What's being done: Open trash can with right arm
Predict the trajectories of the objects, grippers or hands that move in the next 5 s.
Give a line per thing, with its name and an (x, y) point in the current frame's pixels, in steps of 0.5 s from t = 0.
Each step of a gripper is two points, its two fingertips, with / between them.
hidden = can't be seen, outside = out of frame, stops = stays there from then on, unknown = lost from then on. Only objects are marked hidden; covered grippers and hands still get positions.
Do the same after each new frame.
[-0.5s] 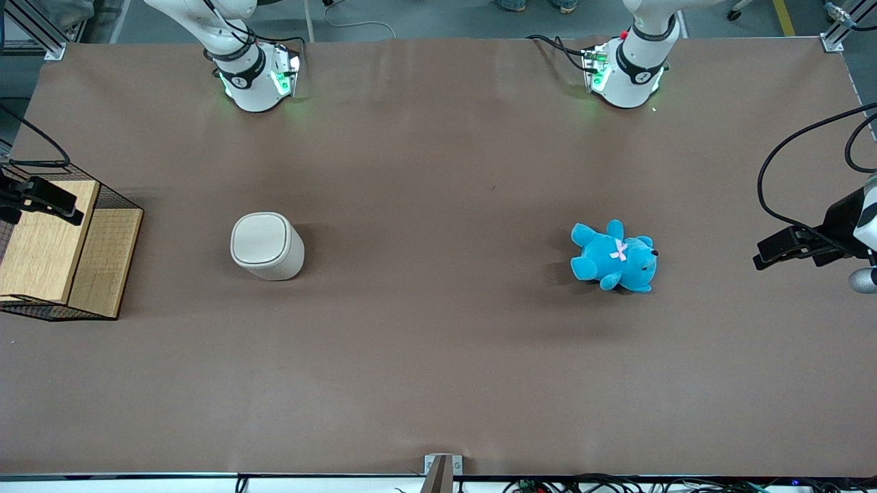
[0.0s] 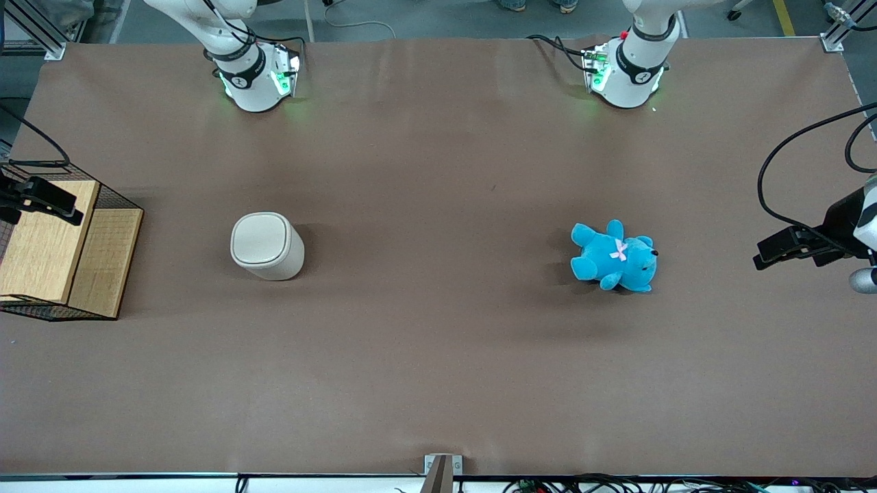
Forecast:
left gripper: (82, 215)/(78, 223) (116, 211)/(112, 222) (149, 207)/(146, 221) (185, 207)/(182, 222) (225, 214)/(222, 225) (260, 220)/(257, 228) (256, 215)/(253, 223) (251, 210)/(249, 218) (233, 206)/(233, 215) (186, 204)/(186, 216) (140, 204)/(137, 215)

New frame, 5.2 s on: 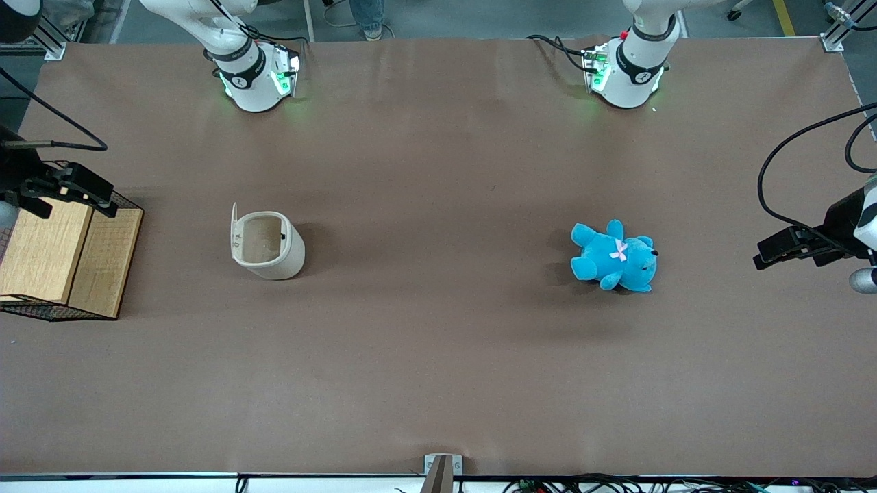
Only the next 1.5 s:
left gripper: (116, 204)/(112, 215) (114, 196)/(110, 207) (111, 189)/(107, 199) (110, 183)/(106, 193)

